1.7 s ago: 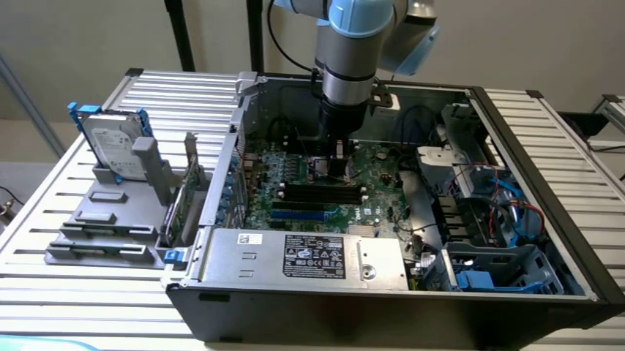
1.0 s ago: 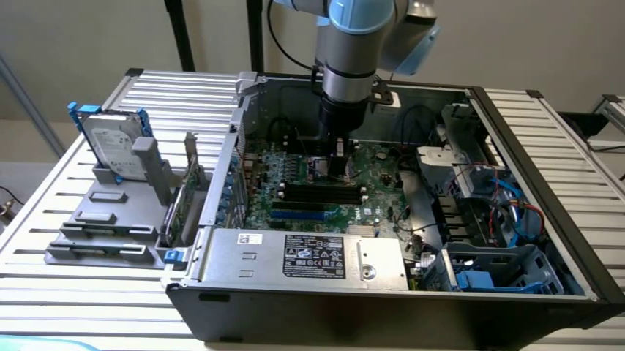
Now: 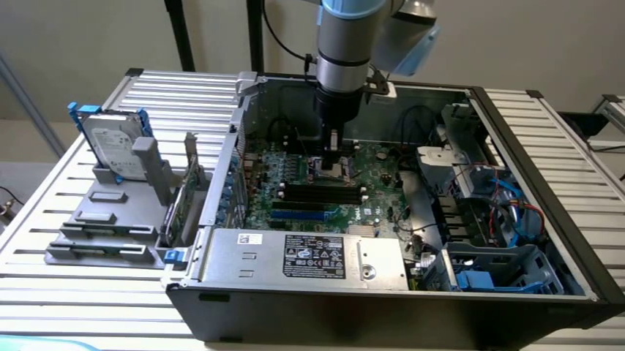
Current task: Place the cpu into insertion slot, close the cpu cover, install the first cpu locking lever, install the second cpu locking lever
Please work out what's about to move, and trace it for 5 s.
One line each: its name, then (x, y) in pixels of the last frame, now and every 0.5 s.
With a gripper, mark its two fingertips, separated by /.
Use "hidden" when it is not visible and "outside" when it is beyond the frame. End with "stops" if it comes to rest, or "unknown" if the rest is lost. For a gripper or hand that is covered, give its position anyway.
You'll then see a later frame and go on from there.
gripper: (327, 171)/(326, 158) (317, 164)/(317, 159) (307, 160)/(307, 160) (307, 160)/(307, 160) (307, 160)/(307, 160) (307, 160)/(307, 160) (309, 158)/(309, 158) (320, 155)/(320, 155) (332, 150)/(332, 150) (345, 145)/(345, 145) (357, 144)/(357, 144)

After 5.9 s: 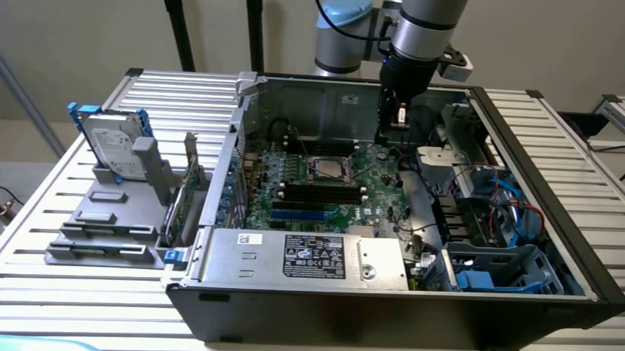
metal cpu socket cover: (364, 160) (364, 160) (364, 160) (364, 160) (364, 160) (363, 159) (361, 158) (358, 157) (355, 156) (352, 155) (348, 154)
gripper: (380, 144)/(380, 144) (388, 145)/(387, 145) (386, 149)/(386, 149) (385, 153)/(385, 153) (384, 156)/(384, 156) (381, 157)/(380, 157) (373, 156)/(373, 156) (367, 155)/(367, 155) (360, 154)/(360, 154) (354, 154)/(354, 153) (346, 153)/(346, 153)

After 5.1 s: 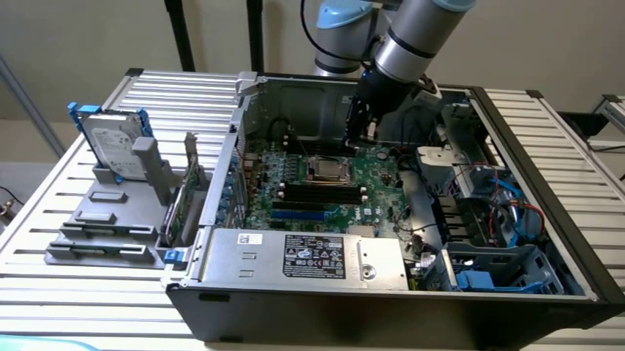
metal cpu socket cover: (348, 154) (343, 155) (339, 156) (335, 159) (334, 161) (333, 162) (331, 164) (330, 166) stops
gripper: (344, 153)/(344, 153) (336, 153)/(336, 152) (329, 155)/(329, 155) (322, 160)/(322, 160) (317, 163)/(317, 163) (311, 165)/(311, 164) stops

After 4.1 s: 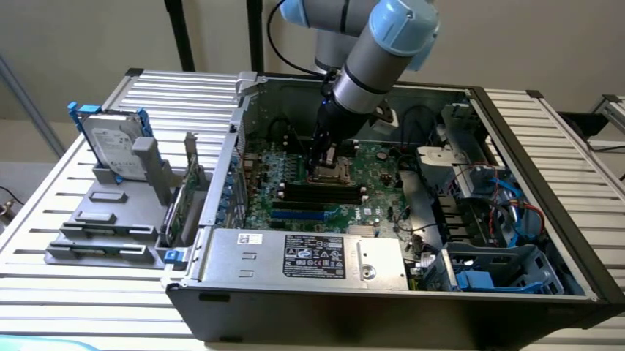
gripper: (309, 169)/(309, 169) (309, 169)/(309, 169) (308, 165)/(308, 164) (304, 163)/(304, 163) (298, 164)/(298, 163) (298, 164)/(298, 163) (298, 164)/(298, 163) (298, 164)/(298, 163) (296, 163)/(296, 163) (293, 161)/(293, 161) (292, 160)/(292, 160)

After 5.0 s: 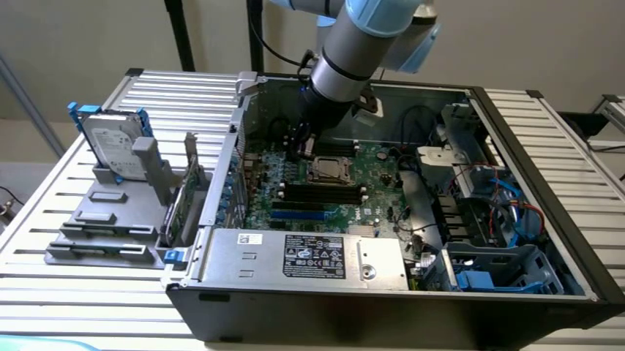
gripper: (292, 160)/(292, 160) (290, 159)/(290, 159) (289, 158)/(289, 158) (289, 157)/(289, 156) (289, 154)/(289, 154) (289, 152)/(289, 151) (290, 149)/(290, 149) (291, 146)/(291, 146) (289, 143)/(290, 143) stops

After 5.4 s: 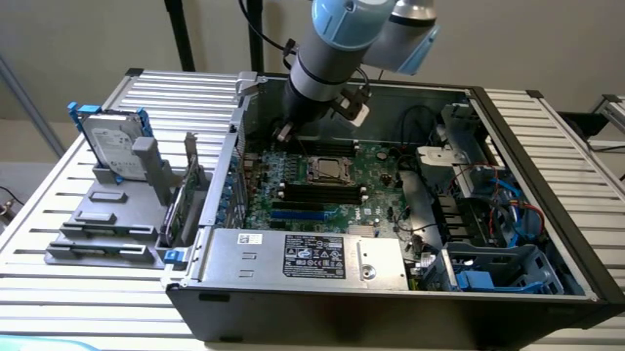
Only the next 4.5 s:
thin metal cpu locking lever: (302, 143) (302, 143) (302, 143) (302, 143) (302, 143) (302, 143) (302, 143) (307, 145) (313, 146) (318, 148)
gripper: (288, 139)/(288, 139) (286, 138)/(286, 138) (286, 138)/(286, 138) (287, 136)/(287, 136) (287, 136)/(287, 135) (287, 134)/(288, 134) (289, 133)/(289, 132) (293, 133)/(293, 132) (303, 133)/(303, 133) (314, 134)/(315, 134)

